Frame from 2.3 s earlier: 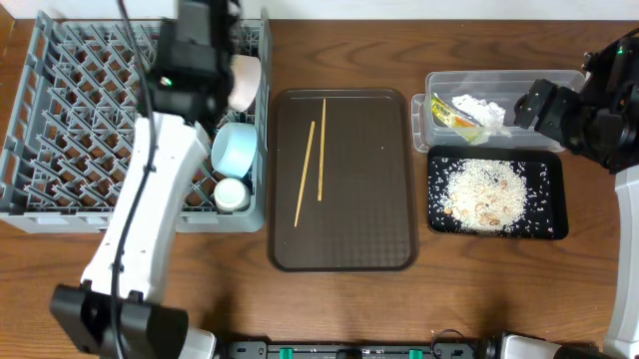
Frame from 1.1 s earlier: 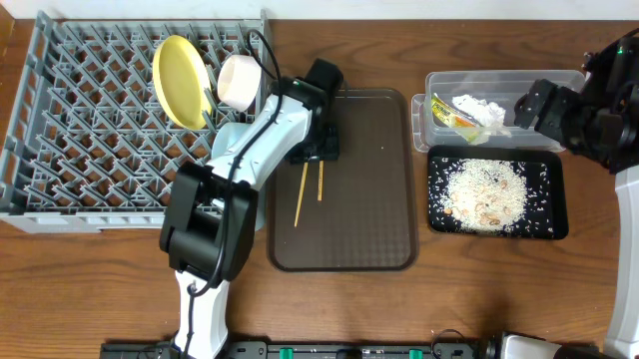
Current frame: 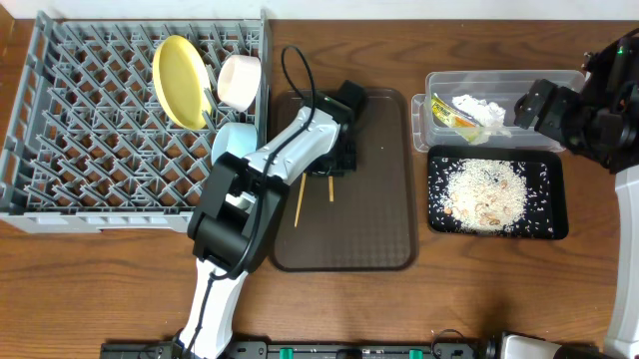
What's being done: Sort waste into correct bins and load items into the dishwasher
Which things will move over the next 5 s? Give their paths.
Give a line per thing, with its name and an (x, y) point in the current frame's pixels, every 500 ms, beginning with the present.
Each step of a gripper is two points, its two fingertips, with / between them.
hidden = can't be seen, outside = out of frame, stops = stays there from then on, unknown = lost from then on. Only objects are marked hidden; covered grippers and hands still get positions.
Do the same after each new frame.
wooden chopstick: (330, 151) (329, 142) (326, 127) hidden (210, 129) (212, 139) stops
left gripper: (327, 164)/(334, 164) (325, 157)/(332, 157) (287, 137)/(294, 137) (222, 127)/(229, 128) (205, 129)/(214, 130) (240, 135)/(256, 137) (292, 152)/(312, 155) (297, 160)/(317, 163) (299, 162)/(318, 165) (303, 163)/(316, 165) (307, 160)/(313, 161)

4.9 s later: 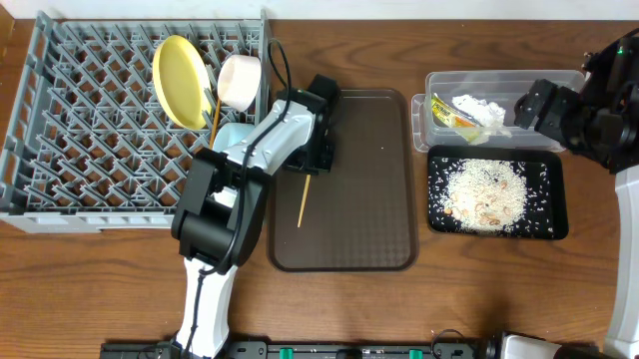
wooden chopstick: (309, 175) (293, 155) (228, 124) (208, 136) (212, 144) stops
left gripper: (307, 164)/(313, 165) (291, 141)/(298, 142) (225, 109)/(232, 111) (204, 118)/(215, 119) (186, 124)/(210, 126) (208, 98)/(217, 148) stops
right gripper: (517, 122)/(535, 84) (517, 122)/(535, 84) (517, 122)/(535, 84) (517, 122)/(535, 84) (517, 122)/(535, 84) (517, 122)/(535, 84) (517, 122)/(535, 84) (497, 120)/(510, 79) (479, 149)/(529, 143) (465, 193)/(521, 195) (460, 203)/(516, 202)

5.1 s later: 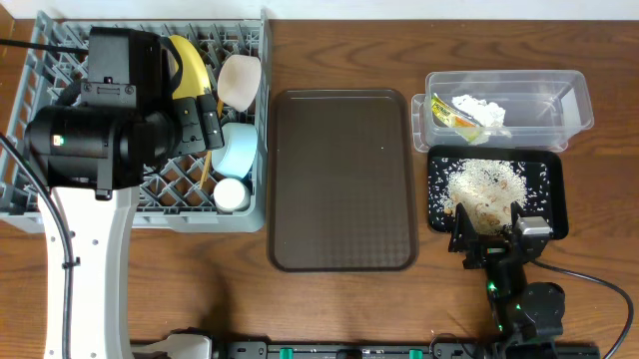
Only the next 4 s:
left gripper: (210, 96)/(219, 147) (210, 96)/(219, 147) (157, 104)/(201, 134) (92, 114)/(180, 118) (123, 161)/(194, 157) (155, 207)/(208, 195) stops

